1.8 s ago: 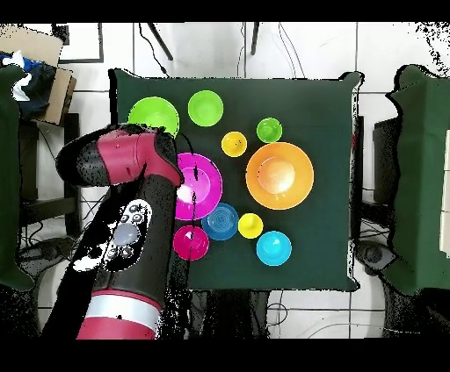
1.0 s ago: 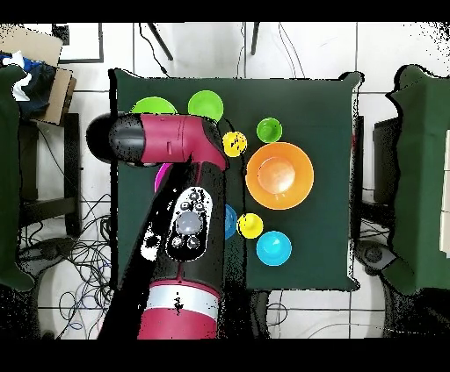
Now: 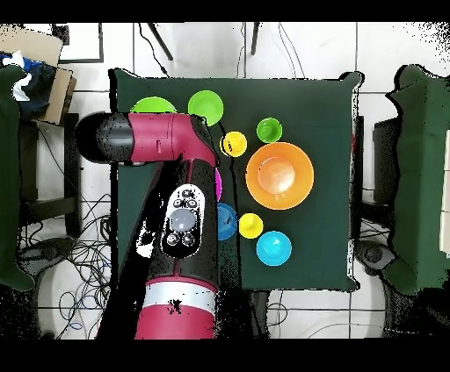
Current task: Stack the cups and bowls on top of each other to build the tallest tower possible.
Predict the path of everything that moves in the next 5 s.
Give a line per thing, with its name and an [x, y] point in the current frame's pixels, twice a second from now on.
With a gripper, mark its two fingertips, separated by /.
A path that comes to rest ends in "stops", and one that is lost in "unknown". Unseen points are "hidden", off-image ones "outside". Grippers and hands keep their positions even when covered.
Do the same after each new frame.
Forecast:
gripper: [151, 129]/[166, 134] [150, 127]/[165, 131] [153, 121]/[168, 125] [159, 118]/[174, 123] [172, 119]/[187, 123] [184, 117]/[199, 122] [193, 116]/[208, 120] [203, 116]/[217, 120] [210, 116]/[225, 120] [220, 115]/[234, 119] [229, 117]/[244, 121]

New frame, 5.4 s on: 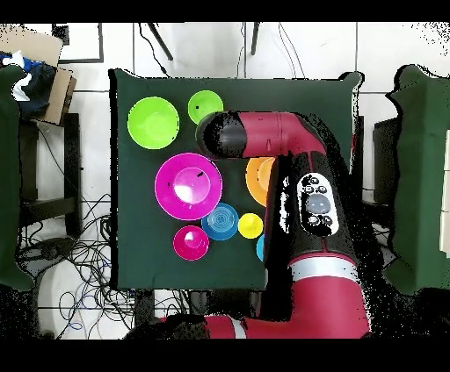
gripper: [229, 119]/[243, 122] [223, 116]/[238, 119] [213, 113]/[227, 116] [209, 109]/[224, 111] [211, 111]/[226, 113] [211, 119]/[226, 121] [213, 119]/[228, 121] [214, 116]/[228, 118] [214, 115]/[228, 117] [223, 122]/[237, 124] [234, 125]/[248, 127]

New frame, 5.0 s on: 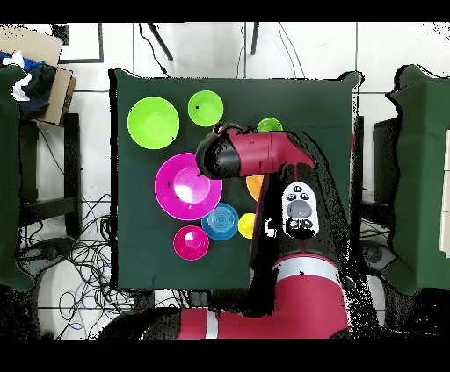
gripper: [234, 125]/[248, 127] [236, 127]/[251, 128] [234, 127]/[248, 129] [232, 133]/[245, 135] [233, 142]/[246, 144] [233, 146]/[246, 148] [231, 144]/[244, 145] [230, 144]/[242, 146] [229, 144]/[242, 146] [230, 139]/[243, 141] [232, 133]/[245, 135]

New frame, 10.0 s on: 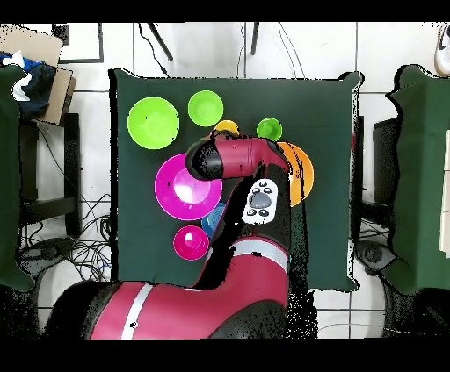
gripper: [238, 132]/[238, 132] [238, 132]/[238, 132] [238, 132]/[238, 132] [234, 132]/[242, 133] [232, 132]/[245, 134] [229, 132]/[242, 135] [230, 137]/[243, 139] [238, 145]/[250, 147] [240, 132]/[253, 135] stops

